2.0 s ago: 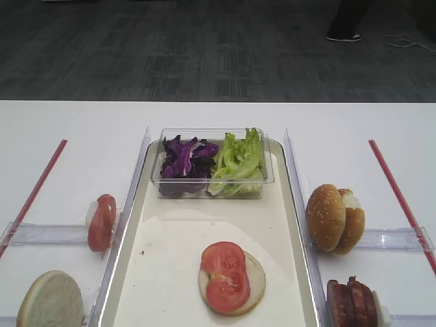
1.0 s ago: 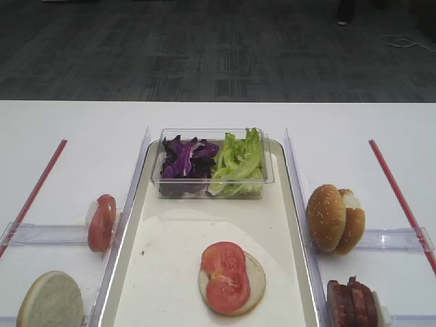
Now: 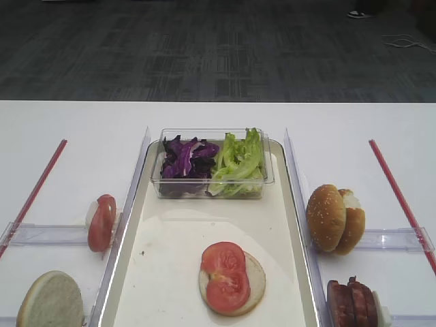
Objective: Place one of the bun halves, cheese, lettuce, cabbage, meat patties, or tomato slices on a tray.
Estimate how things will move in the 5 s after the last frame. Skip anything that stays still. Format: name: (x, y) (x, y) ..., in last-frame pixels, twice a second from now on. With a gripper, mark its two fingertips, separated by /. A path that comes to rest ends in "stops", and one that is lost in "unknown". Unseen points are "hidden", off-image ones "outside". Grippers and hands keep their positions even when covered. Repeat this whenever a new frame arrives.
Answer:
robot's right gripper: outside outside outside outside outside outside outside outside outside (433, 298)/outside (432, 291)/outside

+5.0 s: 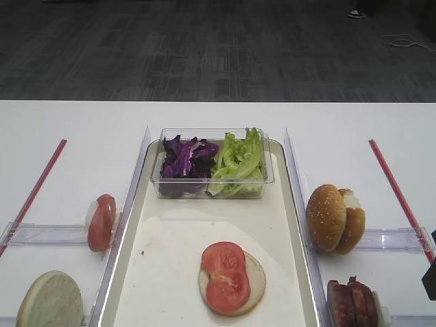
round pink meat patty: (342, 308) (342, 308) (342, 308) (342, 308) (342, 308) (342, 308) (342, 308) (342, 308) (342, 307) (339, 305) (335, 303)
robot's right gripper: (432, 290)/outside (388, 311)/(431, 309) outside/(377, 322) (308, 304)/(344, 298) (309, 294)/(333, 291) (313, 297)/(336, 294) (324, 297)/(335, 295) (328, 296)/(334, 295) (329, 294)/(336, 293) (326, 290)/(333, 289) (323, 289)/(330, 288)

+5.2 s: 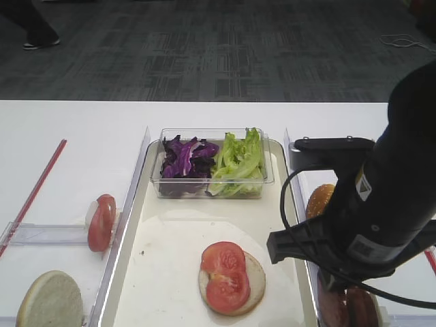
round pink meat patty: (332, 302) (327, 297) (302, 286) (281, 270) (265, 261) (235, 279) (218, 286) (211, 277) (214, 266) (219, 262) (220, 270)
robot's right gripper: (321, 286)/(328, 285) (317, 281)/(324, 281) (295, 275)/(302, 274) (270, 256)/(277, 256) (262, 237)/(267, 237) (231, 261)/(236, 261) (214, 275)/(219, 275) (218, 248)/(222, 250) (212, 257)/(216, 259) (224, 243)/(227, 246) (223, 252)/(226, 254)

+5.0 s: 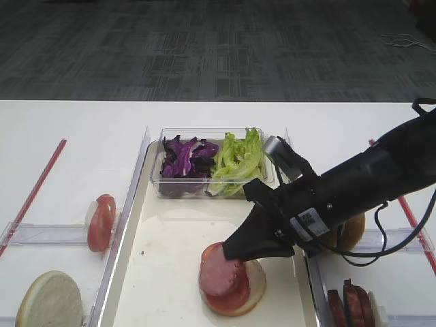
round pink meat patty: (220, 270) (222, 270) (223, 270) (226, 274) (228, 275) (232, 275) stops
robot's right gripper: (223, 252)/(226, 254) (224, 252)/(227, 254) (223, 252)/(228, 255) (209, 244)/(234, 265) (212, 242)/(240, 265) (223, 234)/(253, 254) (223, 223)/(255, 244) (246, 229)/(273, 241) (281, 237)/(310, 242) (313, 246)/(345, 247) (371, 273)/(406, 266)

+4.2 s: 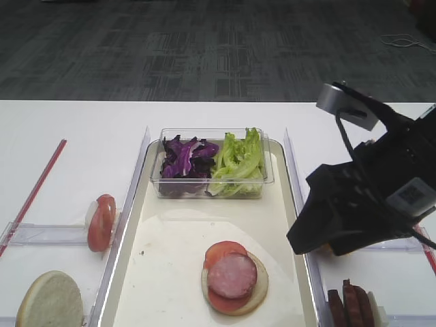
robot's right gripper: (291, 242)/(321, 245) (334, 255)/(366, 253) (410, 283)/outside (425, 282)/outside outside outside outside outside outside outside outside

